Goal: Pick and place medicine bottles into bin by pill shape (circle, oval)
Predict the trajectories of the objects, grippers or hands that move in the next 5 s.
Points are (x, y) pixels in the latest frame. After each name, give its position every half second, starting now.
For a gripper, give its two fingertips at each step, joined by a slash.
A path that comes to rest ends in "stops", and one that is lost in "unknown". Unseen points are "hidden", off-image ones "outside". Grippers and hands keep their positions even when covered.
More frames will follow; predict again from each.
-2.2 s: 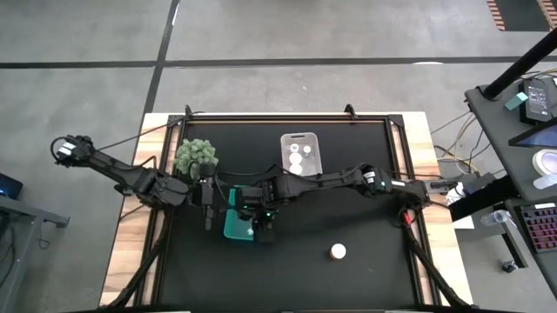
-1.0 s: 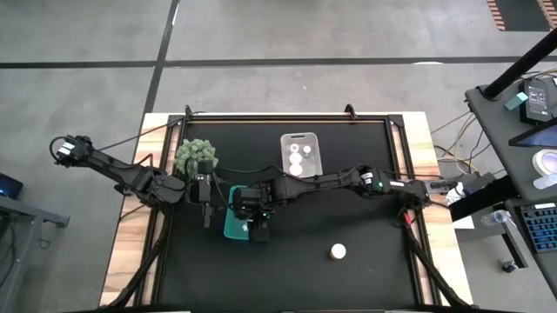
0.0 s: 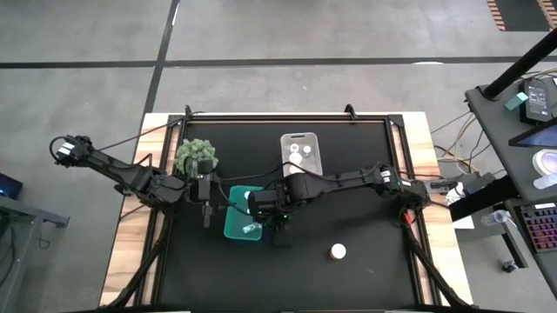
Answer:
right gripper: (261, 204)/(265, 222) (282, 212)/(288, 229) (306, 213)/(315, 231) (321, 225)/(332, 241) (325, 241)/(339, 255) (328, 247)/(341, 259) (330, 248)/(341, 258) (329, 244)/(339, 254) (326, 239)/(336, 250) (312, 222)/(319, 233) (309, 174)/(312, 186)

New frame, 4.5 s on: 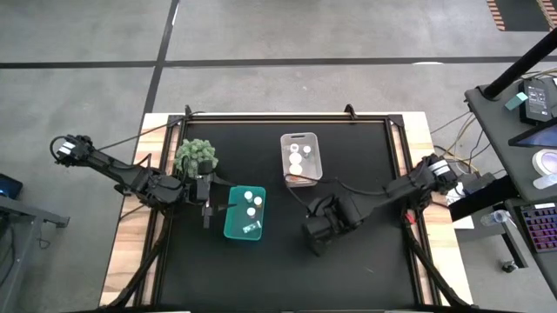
right gripper: (312, 222)/(319, 233) (309, 174)/(312, 186) (309, 158)/(307, 170) (309, 156)/(306, 168) (309, 158)/(306, 170) (309, 158)/(306, 170) (309, 156)/(306, 172) (310, 155)/(306, 172) (305, 161)/(305, 180) (305, 171)/(310, 191) (324, 169)/(328, 189)

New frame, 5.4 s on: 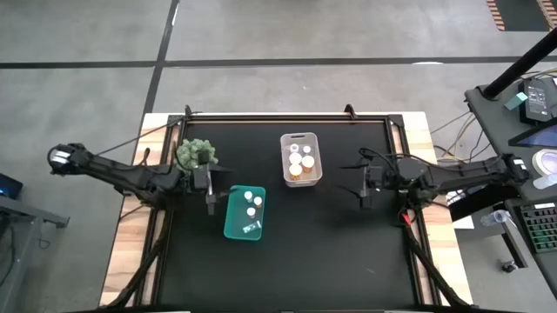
left gripper: (236, 170)/(238, 190) (225, 170)/(230, 183) (216, 171)/(217, 179) (212, 173)/(212, 177) (215, 175)/(215, 177) stops
right gripper: (338, 167)/(335, 185) (352, 167)/(350, 184) (355, 169)/(354, 187) (356, 170)/(356, 188) (355, 167)/(354, 184) (356, 164)/(354, 180) (357, 160)/(354, 176) stops

